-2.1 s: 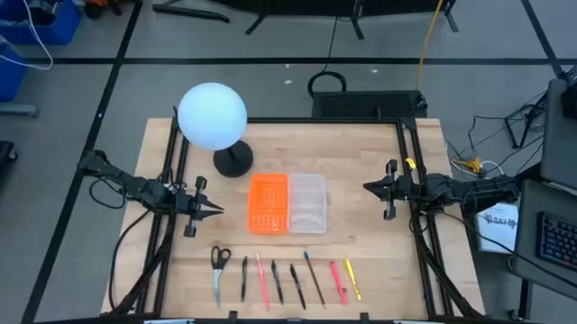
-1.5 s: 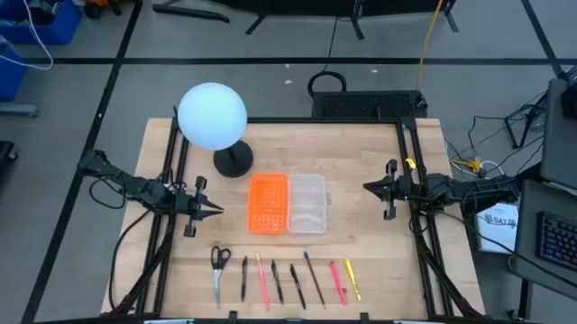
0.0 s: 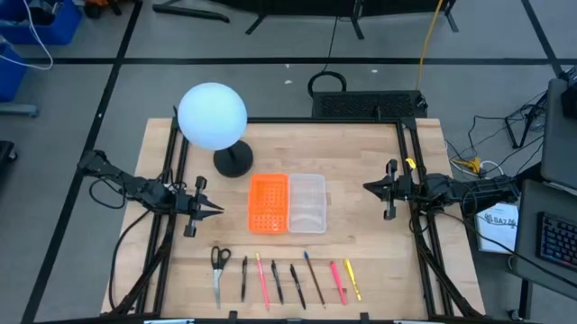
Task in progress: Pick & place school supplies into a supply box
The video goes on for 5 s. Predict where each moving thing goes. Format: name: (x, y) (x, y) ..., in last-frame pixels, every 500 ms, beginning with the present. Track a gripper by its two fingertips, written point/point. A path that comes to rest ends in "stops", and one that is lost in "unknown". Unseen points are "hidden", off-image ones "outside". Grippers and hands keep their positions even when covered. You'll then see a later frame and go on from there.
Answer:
robot's left gripper: (224, 210)/(223, 213) (224, 210)/(223, 213) (224, 210)/(223, 213) (224, 210)/(223, 213) (227, 202)/(227, 202) (223, 220)/(223, 220) (221, 258)/(221, 258) (217, 253)/(226, 254) stops

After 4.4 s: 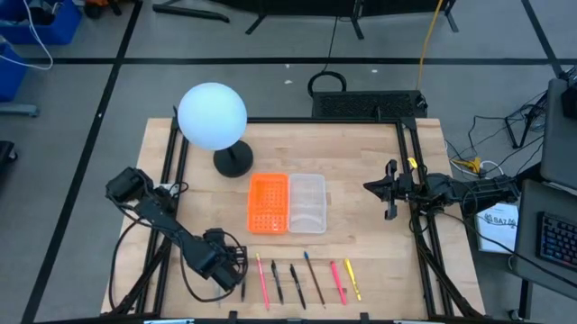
black-handled scissors: (219, 273) (216, 273) (218, 273) (220, 273) (221, 272) (222, 269) (247, 248) (277, 222) (307, 196) stops
robot's left gripper: (218, 254)/(228, 254) (218, 255)/(227, 255) (228, 251)/(236, 253) (218, 248)/(227, 250) (226, 249)/(235, 251) (223, 250)/(232, 252) (235, 242)/(238, 242) (270, 213)/(273, 213) (314, 171)/(316, 171) (313, 178)/(316, 179) (311, 183)/(314, 184)

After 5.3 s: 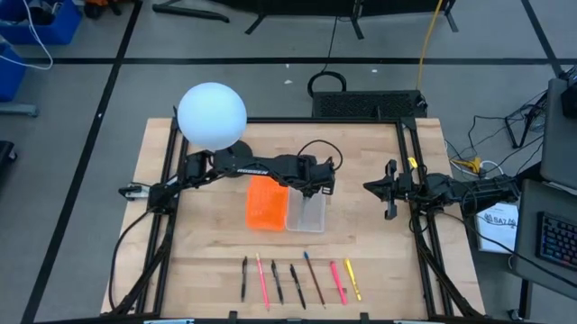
robot's left gripper: (311, 182)/(314, 183) (310, 179)/(312, 180) (305, 180)/(308, 180) (299, 180)/(301, 180) (301, 183)/(303, 184) (300, 186)/(305, 187) (309, 180)/(317, 184) (277, 179)/(279, 181) (241, 200)/(241, 200) (232, 199)/(232, 199) (234, 187)/(234, 188)

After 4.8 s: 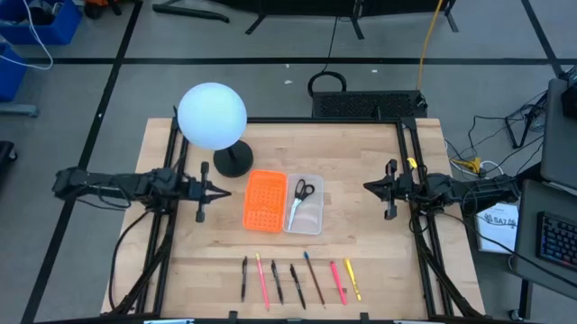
yellow pen: (352, 279) (352, 279) (352, 279) hidden hidden (352, 279) (353, 279) (354, 279) (336, 246) (314, 210) (301, 198)
robot's left gripper: (232, 194)/(232, 194) (232, 174)/(232, 174) stops
robot's right gripper: (363, 187)/(363, 187) (355, 193)/(355, 193) (350, 240)/(350, 240) (351, 275)/(351, 275) (355, 284)/(363, 280) (352, 283)/(359, 279) (360, 279)/(367, 276) (367, 275)/(368, 275) (346, 256)/(346, 255) (309, 210)/(310, 210) (298, 201)/(299, 201)

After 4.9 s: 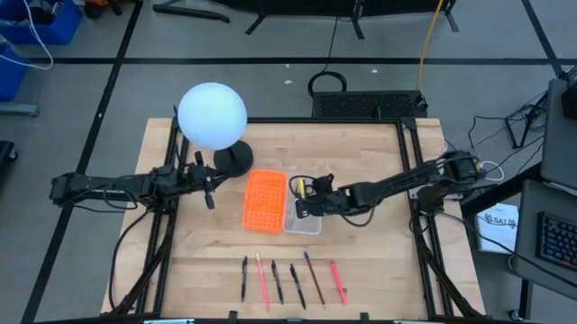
robot's left gripper: (232, 172)/(233, 175) (232, 173)/(233, 176) (232, 174)/(233, 176) (232, 173)/(233, 176) (232, 173)/(233, 176) (232, 175)/(232, 178) (233, 179)/(234, 182) (234, 183)/(234, 186) (232, 172)/(233, 174) (232, 173)/(233, 175) (236, 189)/(236, 189)
robot's right gripper: (301, 201)/(302, 201) (291, 202)/(292, 202) (294, 204)/(295, 204) (301, 201)/(302, 202) (299, 202)/(303, 202) (297, 192)/(302, 187) (314, 197)/(315, 193) (330, 185)/(330, 185) (344, 193)/(344, 193) (352, 192)/(352, 192) (354, 192)/(354, 192)

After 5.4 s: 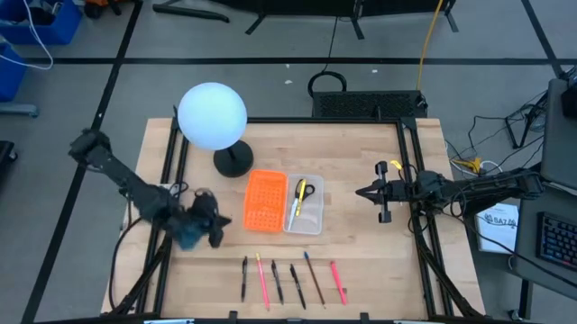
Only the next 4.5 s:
black pen: (243, 278) (243, 278) hidden hidden hidden hidden hidden (274, 245) (294, 220) (295, 201)
robot's left gripper: (232, 222)/(232, 222) (237, 271)/(237, 271) (246, 286)/(249, 287) (239, 277)/(251, 281) (236, 279)/(248, 283) (240, 281)/(241, 282) (250, 265)/(251, 266) (281, 252)/(282, 253) (298, 223)/(299, 224) (296, 205)/(297, 206)

